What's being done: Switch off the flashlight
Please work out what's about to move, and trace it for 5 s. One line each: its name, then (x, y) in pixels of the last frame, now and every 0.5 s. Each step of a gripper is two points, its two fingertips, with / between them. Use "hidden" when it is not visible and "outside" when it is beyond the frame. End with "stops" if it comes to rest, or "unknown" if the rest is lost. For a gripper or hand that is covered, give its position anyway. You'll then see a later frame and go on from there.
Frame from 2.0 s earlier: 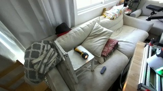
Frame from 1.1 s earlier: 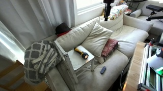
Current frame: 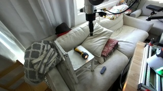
gripper: (91, 32)/(92, 36) (86, 39)/(86, 44) (85, 44)/(85, 48) (84, 47)/(84, 49) (84, 49)/(84, 49) (83, 51)/(83, 51) stops

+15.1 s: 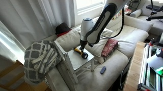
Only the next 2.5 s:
gripper: (82, 51)/(82, 51) (81, 52)/(81, 52) (83, 51)/(82, 52) (86, 46)/(84, 50) (87, 43)/(83, 48) (87, 43)/(84, 49)

